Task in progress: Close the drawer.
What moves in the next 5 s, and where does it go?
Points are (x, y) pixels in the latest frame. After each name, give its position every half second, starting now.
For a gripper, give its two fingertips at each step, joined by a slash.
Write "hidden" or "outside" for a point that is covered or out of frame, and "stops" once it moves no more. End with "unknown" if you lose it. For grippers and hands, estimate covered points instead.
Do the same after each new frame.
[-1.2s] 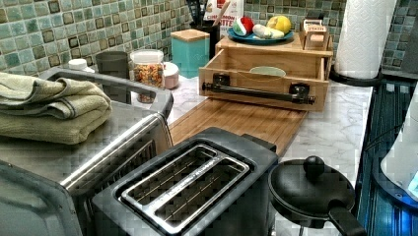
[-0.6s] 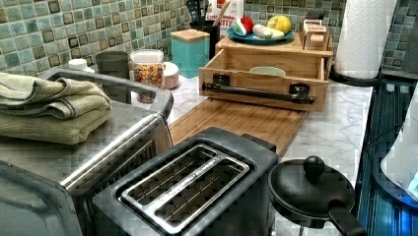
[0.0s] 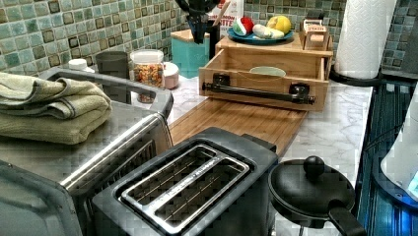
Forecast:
black robot gripper: (197, 44)/(200, 42) (214, 66)/(217, 64) (208, 73)/(211, 71) (203, 75)/(206, 73) (206, 86)/(209, 84) (213, 99)/(216, 98) (231, 111)/(234, 109) (247, 119)/(250, 117) (250, 112)/(253, 111) (251, 106)/(254, 105) (252, 100)/(255, 98)

